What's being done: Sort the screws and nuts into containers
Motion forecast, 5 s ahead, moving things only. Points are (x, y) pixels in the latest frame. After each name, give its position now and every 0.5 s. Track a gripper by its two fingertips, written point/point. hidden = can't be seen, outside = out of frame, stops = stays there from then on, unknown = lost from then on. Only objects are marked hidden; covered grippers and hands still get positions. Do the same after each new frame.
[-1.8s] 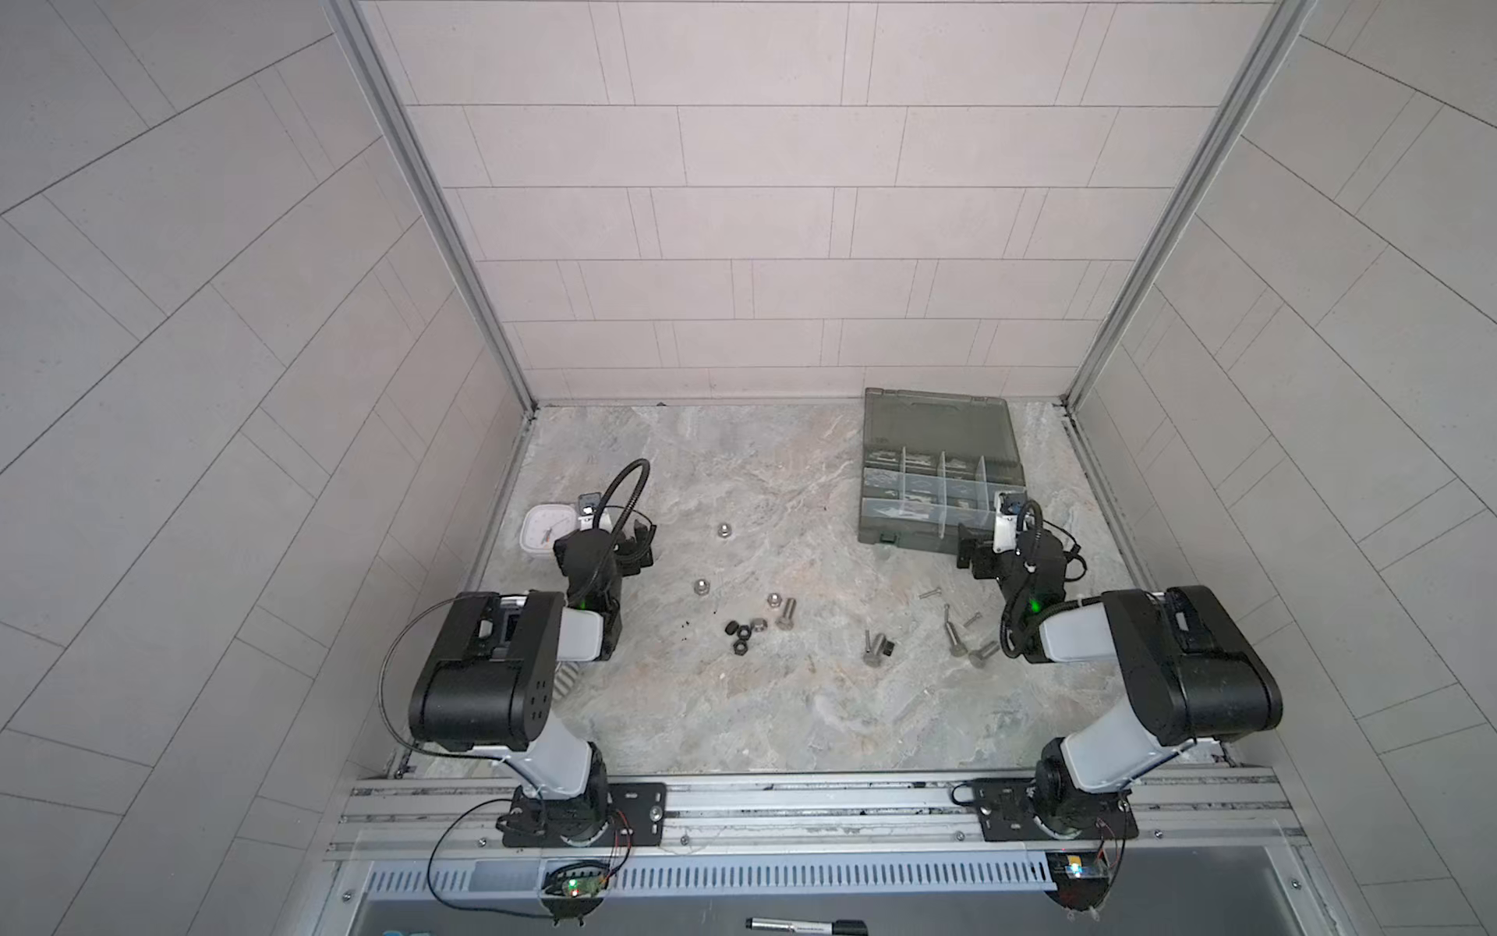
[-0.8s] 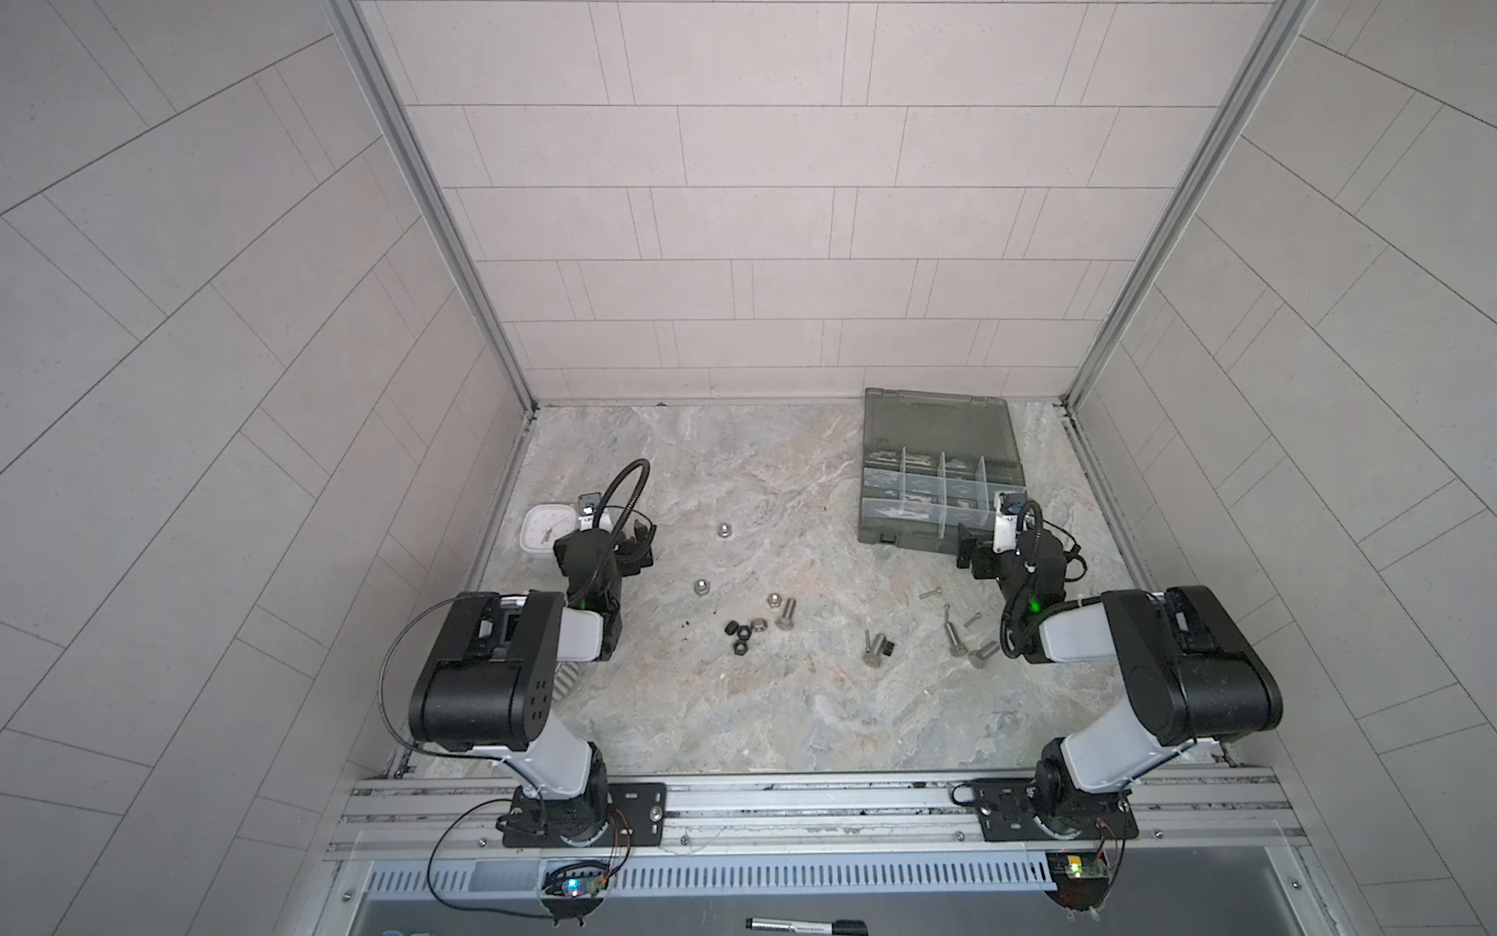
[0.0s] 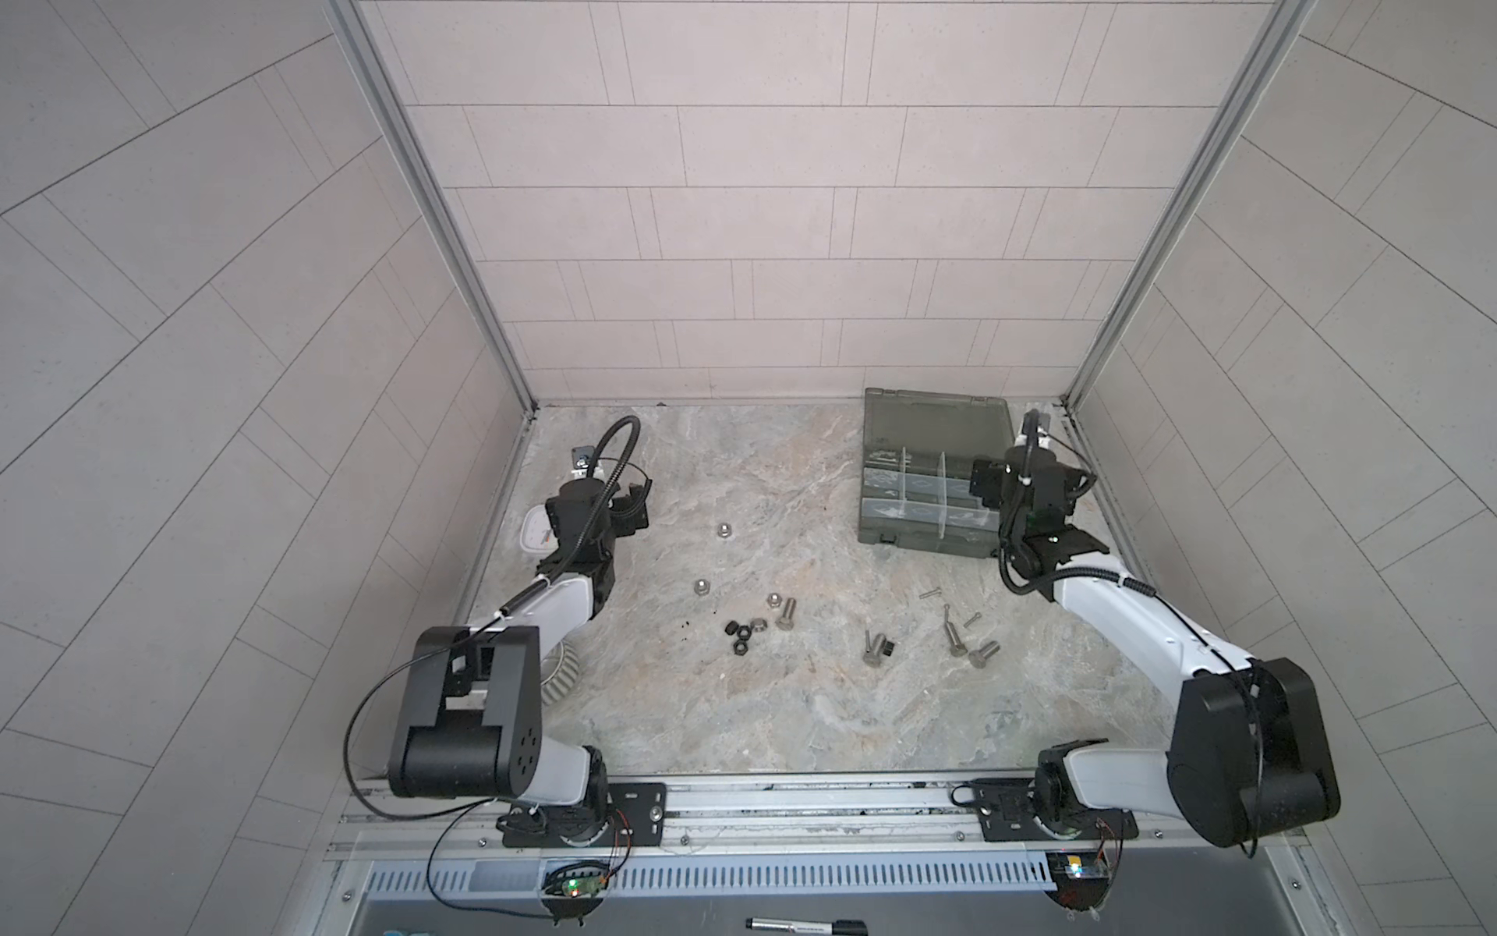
grey compartment box: (940, 480) (940, 480) (940, 480) (940, 480) (941, 483) (942, 489) (942, 493) (931, 487) (883, 482) (845, 477) (831, 475)
left gripper: (615, 524)/(643, 524) (699, 470)/(727, 473) (823, 494)/(847, 501) (845, 490)/(865, 496) (854, 490)/(871, 495) (854, 492)/(869, 497) (854, 494)/(867, 498) (851, 494)/(861, 498) (805, 495)/(814, 498) (768, 496)/(777, 498) (751, 493)/(769, 496)
right gripper: (975, 494)/(1001, 498) (971, 512)/(994, 522) (980, 526)/(1006, 538) (985, 540)/(1011, 552) (985, 544)/(1011, 555) (982, 542)/(1007, 551) (980, 541)/(1003, 548) (980, 538)/(1003, 548) (968, 540)/(992, 548) (945, 538)/(969, 542) (933, 541)/(958, 544)

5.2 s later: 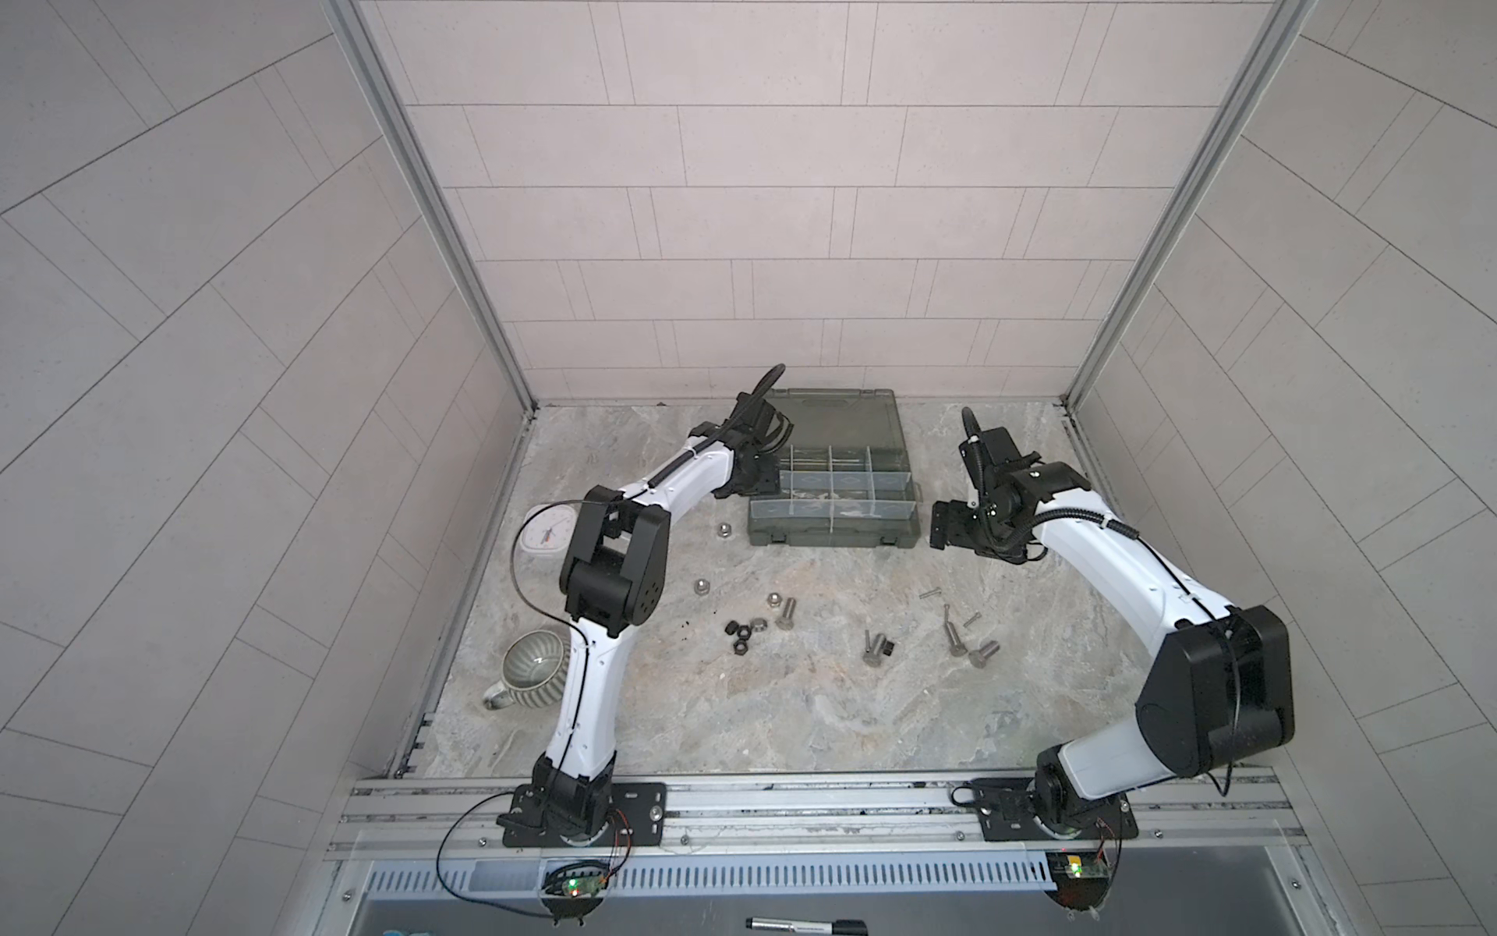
left gripper: (748, 491)/(772, 494) (719, 513)/(745, 515) (704, 538)/(732, 538) (706, 538)/(732, 538) (711, 532)/(735, 532) (713, 530)/(737, 530) stops
right gripper: (933, 545)/(959, 548) (916, 563)/(942, 561) (892, 568)/(917, 562) (889, 566)/(915, 560) (892, 563)/(918, 558) (897, 560)/(922, 555) stops

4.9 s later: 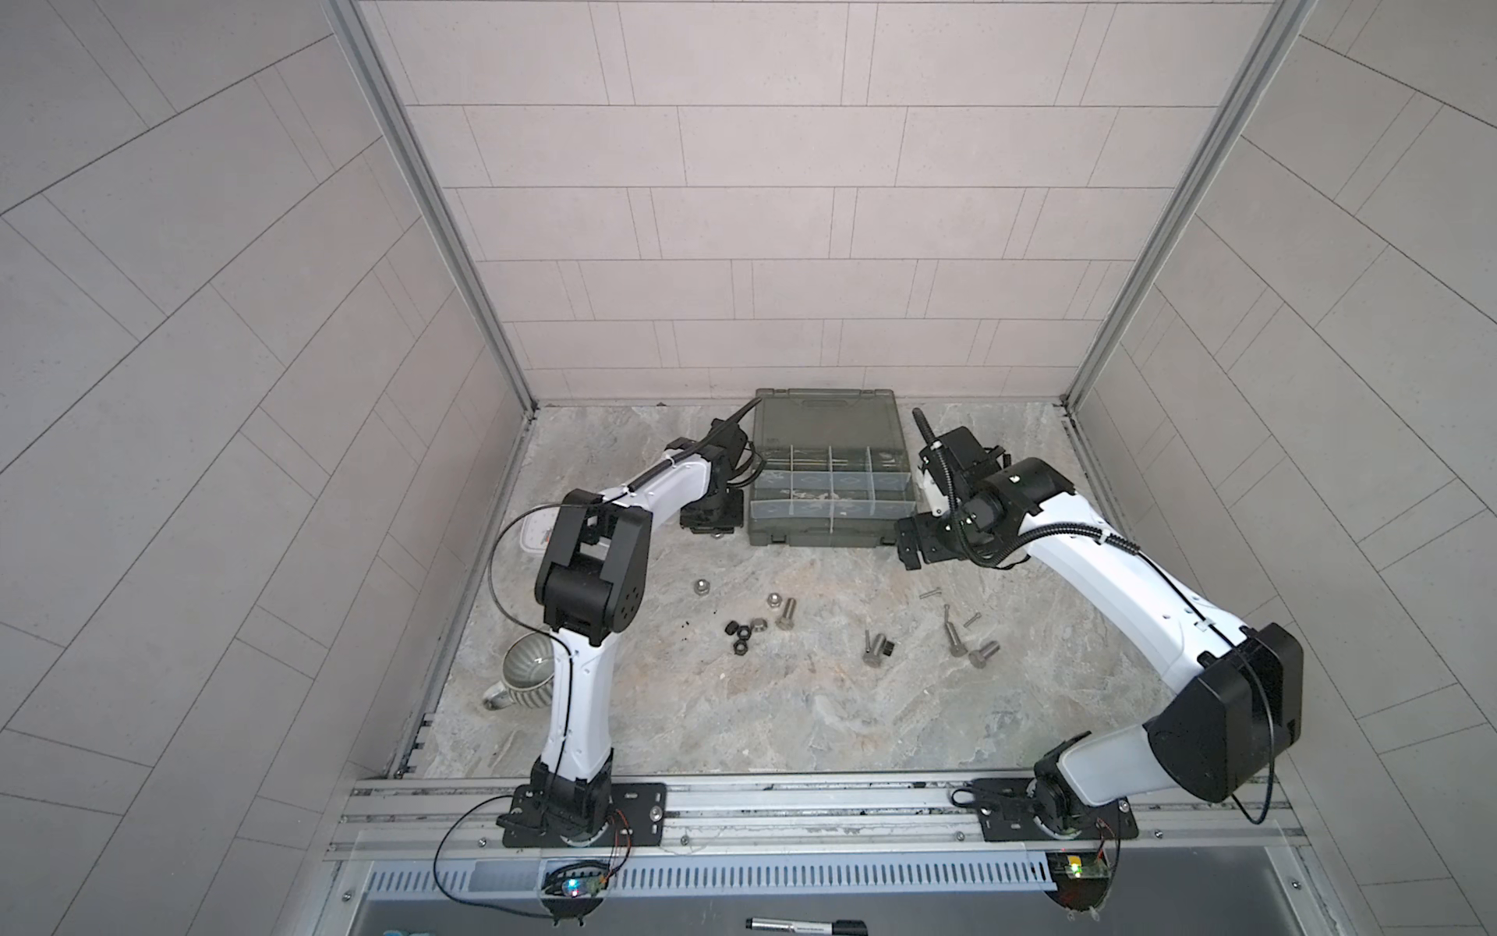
silver nut: (723, 526) hidden hidden hidden (765, 491) hidden (765, 491) stops
left gripper: (716, 526)/(730, 526) (731, 507)/(746, 507) (754, 489)/(768, 489) (763, 485)/(777, 485) (763, 484)/(781, 484) (742, 499)/(762, 499) (691, 579)/(712, 579) (692, 587)/(713, 587) (694, 586)/(712, 586) (695, 585)/(709, 585) (705, 562)/(719, 562)
right gripper: (905, 566)/(931, 562) (890, 548)/(916, 544) (864, 518)/(890, 515) (851, 504)/(876, 501) (852, 509)/(878, 505) (869, 531)/(894, 527) (872, 579)/(898, 577) (876, 594)/(902, 594) stops

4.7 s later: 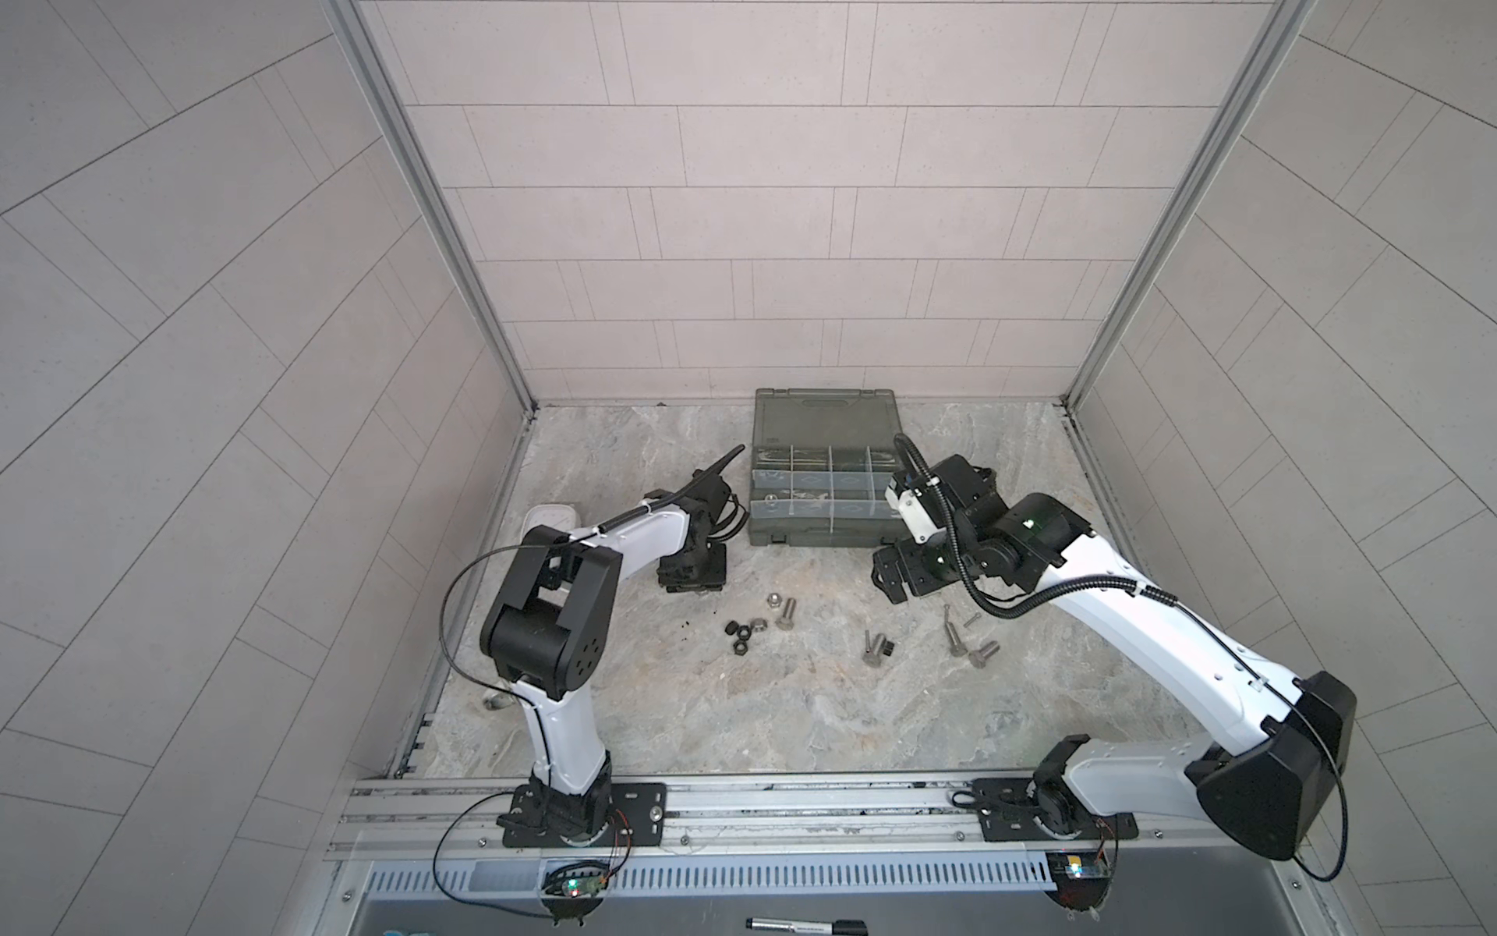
silver nut: (702, 585) hidden hidden hidden hidden (772, 494) hidden hidden hidden (772, 494) (772, 494)
left gripper: (695, 585)/(709, 585) (711, 547)/(725, 547) (728, 509)/(742, 509) (745, 483)/(759, 483) (753, 476)/(770, 476) (755, 494)/(776, 494) (761, 549)/(782, 552) (765, 586)/(786, 591) (765, 594)/(786, 599) (766, 598)/(784, 603) (779, 563)/(793, 568)
right gripper: (882, 597)/(907, 597) (877, 589)/(903, 589) (872, 581)/(898, 581) (872, 564)/(897, 563) (878, 549)/(904, 547) (883, 561)/(909, 559) (894, 602)/(920, 602) (905, 630)/(931, 629) (915, 637)/(941, 635) stops

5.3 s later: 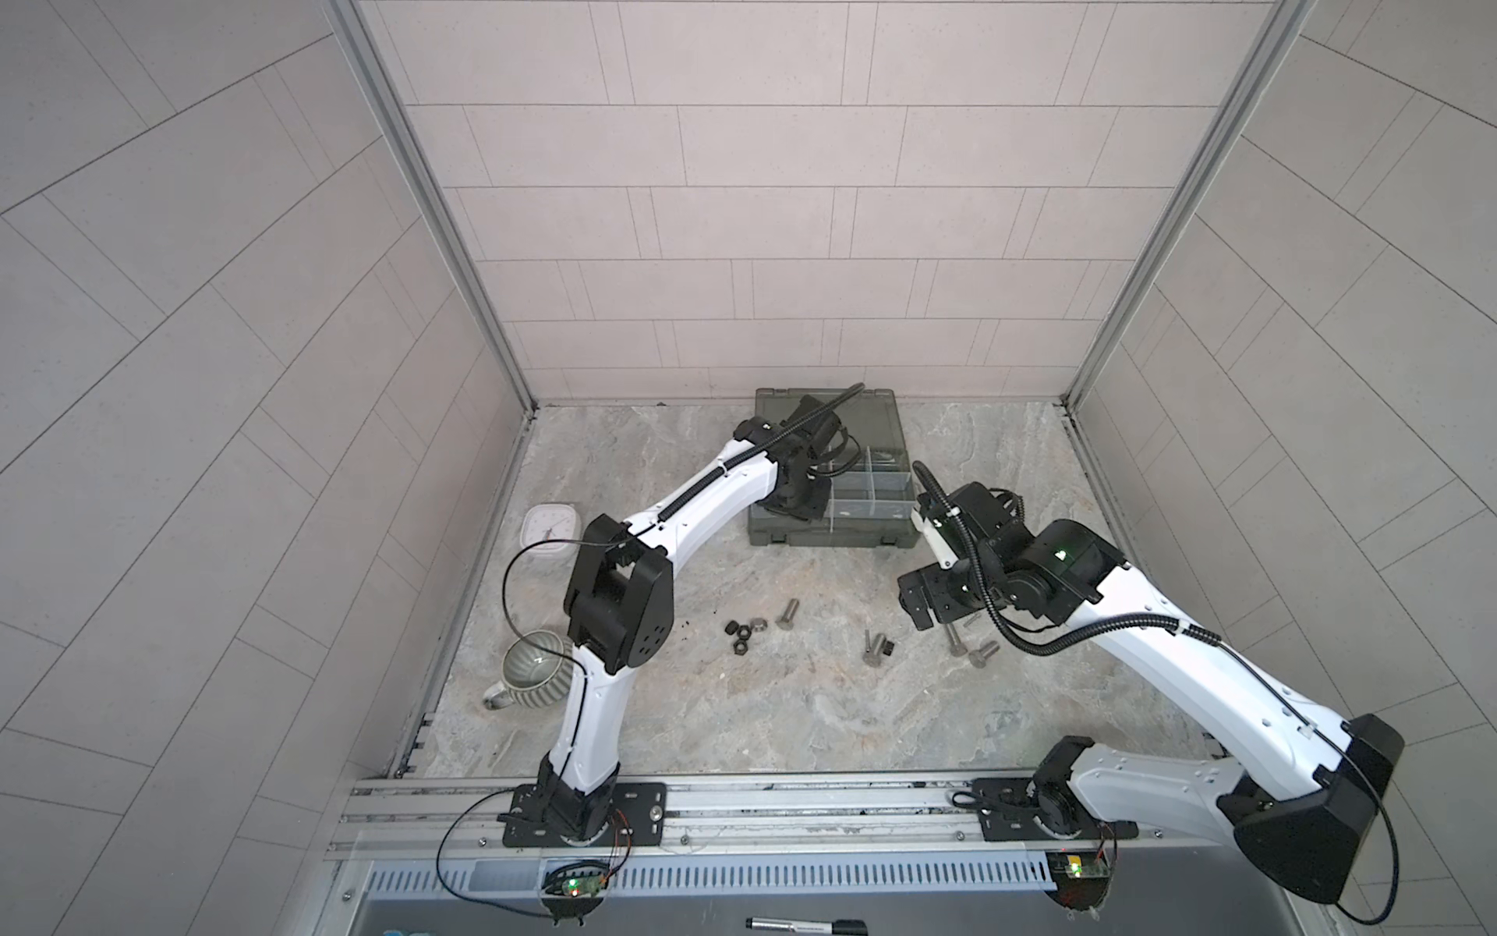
left gripper: (798, 512)/(812, 517) (761, 488)/(775, 490) (758, 489)/(774, 491) (748, 514)/(767, 516) (748, 563)/(768, 568) (756, 615)/(775, 624) (753, 620)/(770, 629) (751, 622)/(766, 630) (762, 609)/(776, 616) (774, 537)/(788, 544) (765, 491)/(779, 497)
right gripper: (912, 625)/(938, 622) (859, 544)/(884, 542) (816, 508)/(842, 501) (851, 543)/(877, 537) (881, 583)/(907, 579) (898, 615)/(923, 613) (908, 625)/(934, 623) (915, 632)/(940, 629) (911, 624)/(937, 622) (901, 604)/(926, 601) (880, 554)/(905, 552)

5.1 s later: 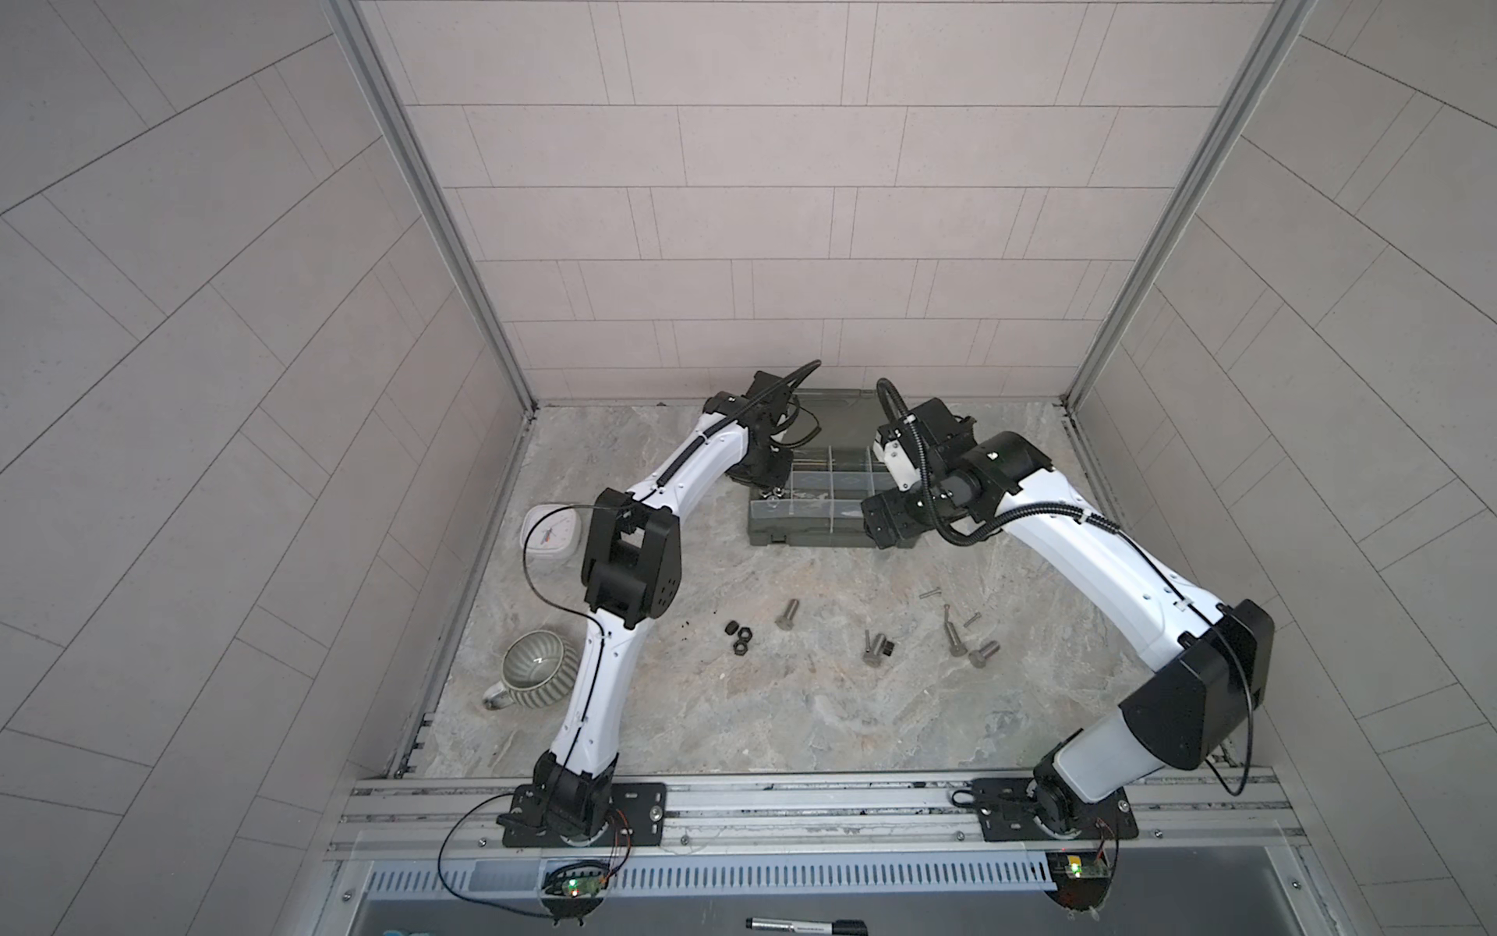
silver bolt: (954, 639) (954, 639) (954, 639) (954, 639) (954, 639) (954, 639) (954, 639) (944, 609) (917, 543) (900, 498) (896, 487)
left gripper: (763, 484)/(777, 489) (765, 489)/(781, 494) (758, 468)/(779, 475) (737, 541)/(758, 548) (744, 573)/(765, 580) (753, 559)/(774, 566) (765, 545)/(786, 552) (758, 529)/(779, 536) (748, 513)/(769, 519) (730, 501)/(751, 505) (713, 494)/(734, 496)
right gripper: (875, 543)/(901, 541) (868, 517)/(894, 512) (889, 550)/(912, 543) (919, 604)/(943, 601) (936, 627)/(961, 625) (943, 634)/(964, 632) (945, 641)/(961, 639) (936, 610)/(951, 607) (910, 543)/(924, 541) (893, 498)/(907, 496) (889, 487)/(903, 484)

